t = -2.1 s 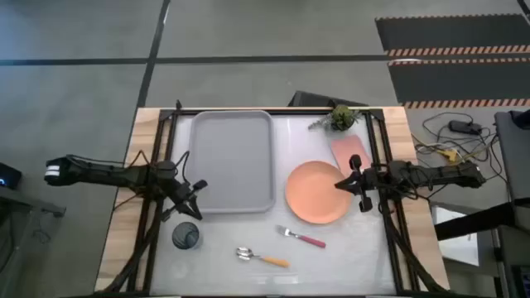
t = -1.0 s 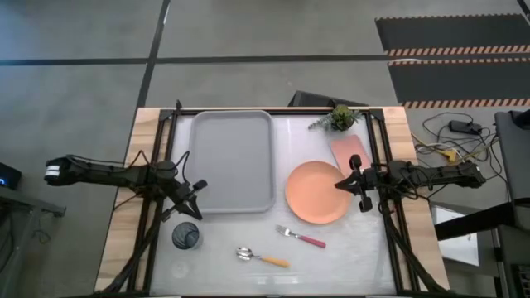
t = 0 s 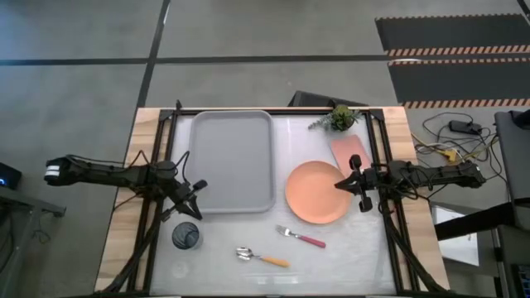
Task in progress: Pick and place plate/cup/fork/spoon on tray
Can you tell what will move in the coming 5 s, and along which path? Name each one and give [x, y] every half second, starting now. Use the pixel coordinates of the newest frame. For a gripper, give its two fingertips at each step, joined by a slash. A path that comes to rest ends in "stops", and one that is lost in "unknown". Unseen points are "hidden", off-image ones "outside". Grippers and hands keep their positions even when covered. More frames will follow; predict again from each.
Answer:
robot's left gripper: [201, 220]/[201, 220] [207, 201]/[207, 201] [181, 188]/[181, 188] [191, 180]/[191, 180] [258, 155]/[258, 155] [287, 169]/[287, 169] [298, 178]/[298, 178] [300, 171]/[300, 171] [297, 170]/[298, 171] [293, 159]/[298, 167] [295, 161]/[299, 169]
robot's right gripper: [335, 188]/[335, 188] [335, 187]/[335, 187] [336, 185]/[336, 185] [354, 188]/[354, 188] [361, 178]/[361, 178] stops

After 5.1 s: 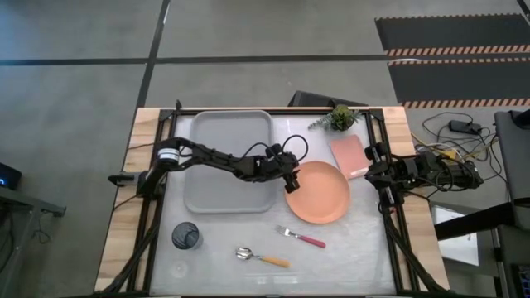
peach round plate: [318, 192] [318, 192] [317, 190] [316, 191] [312, 197] [302, 183] [266, 158] [235, 138] [228, 137] stops
robot's left gripper: [295, 161]/[299, 169] [294, 164]/[299, 171] [290, 166]/[295, 174] [293, 170]/[294, 172] [301, 167]/[301, 167] [283, 146]/[283, 146] [221, 120]/[221, 120] [205, 130]/[205, 130] [198, 133]/[198, 133] [200, 134]/[201, 134] [201, 135]/[203, 134]

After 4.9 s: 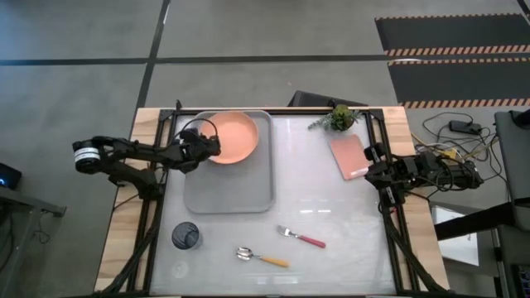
robot's left gripper: [199, 134]/[202, 134] [223, 142]/[225, 143] [233, 139]/[233, 139] [233, 145]/[233, 145] [237, 142]/[237, 142] [227, 139]/[227, 139] [237, 147]/[237, 147] [248, 169]/[248, 169] [246, 168]/[246, 168] [240, 158]/[240, 158] [238, 157]/[238, 157]
robot's right gripper: [359, 178]/[359, 178] [359, 177]/[359, 177] [358, 176]/[358, 176] [357, 176]/[357, 176] [357, 176]/[357, 176] [357, 176]/[357, 176] [354, 175]/[354, 175] [338, 177]/[338, 177] [331, 181]/[331, 181] [321, 183]/[321, 183] [310, 217]/[310, 217]

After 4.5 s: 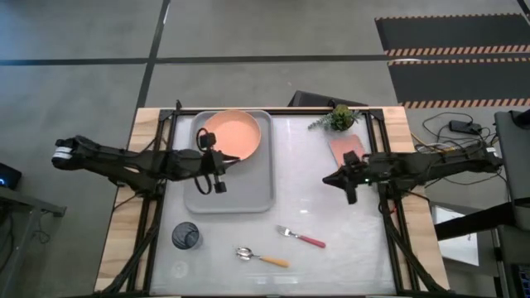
fork with pink handle: [301, 237] [301, 237] [301, 237] [301, 237] [301, 237] [301, 237] [301, 237] [298, 221] [288, 198] [270, 190] [248, 194]
robot's left gripper: [240, 158]/[240, 158] [238, 157]/[238, 157] [235, 167]/[235, 167] [227, 165]/[227, 165] [224, 158]/[224, 158] [222, 157]/[222, 157] [222, 156]/[222, 156] [222, 155]/[222, 155] [217, 144]/[217, 144] stops
robot's right gripper: [321, 183]/[321, 183] [310, 217]/[310, 217] [311, 244]/[311, 244] [310, 242]/[310, 242] [306, 244]/[307, 237] [304, 246]/[304, 237] [304, 240]/[304, 239] [300, 223]/[300, 221] [286, 199]/[286, 198] [265, 190]/[265, 189] [242, 195]/[241, 194]

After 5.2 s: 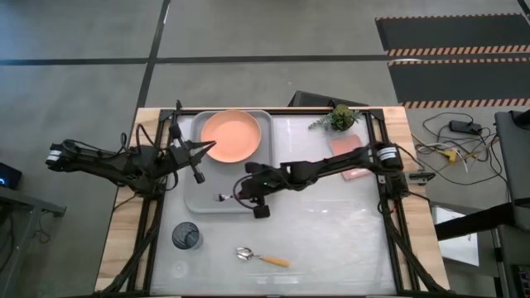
robot's left gripper: [215, 141]/[215, 141] [216, 141]/[216, 141] [216, 142]/[216, 142] [216, 142]/[216, 142] [217, 142]/[217, 142] [234, 151]/[234, 151] [241, 188]/[241, 188] [239, 199]/[239, 199] stops
robot's right gripper: [239, 195]/[238, 194] [239, 196]/[239, 195] [239, 198]/[239, 197] [239, 198]/[238, 194] [244, 198]/[243, 193] [267, 196]/[266, 196] [282, 187]/[282, 187] stops

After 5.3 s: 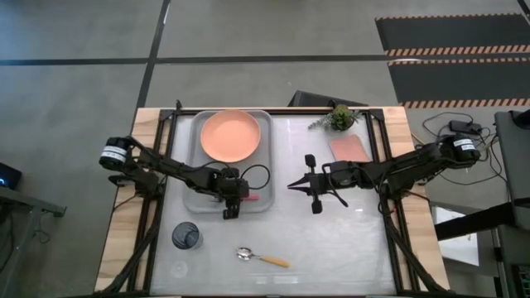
fork with pink handle: [234, 199] [229, 186] [228, 182] [227, 179] [227, 176] stops
robot's left gripper: [241, 196]/[241, 198] [238, 185]/[238, 187] [238, 177]/[237, 179] [236, 176]/[236, 178] [236, 171]/[236, 173] [236, 169]/[236, 174] [244, 180]/[244, 186] [250, 214]/[250, 219] [268, 238]/[267, 244] [260, 252]/[259, 259] [259, 247]/[258, 257]
robot's right gripper: [286, 187]/[286, 187] [286, 187]/[286, 187] [286, 187]/[286, 187] [286, 187]/[286, 187] [286, 187]/[286, 187] [286, 187]/[286, 187] [286, 187]/[286, 187] [291, 192]/[291, 192] [309, 205]/[309, 205] [313, 212]/[313, 212] [313, 212]/[313, 212]

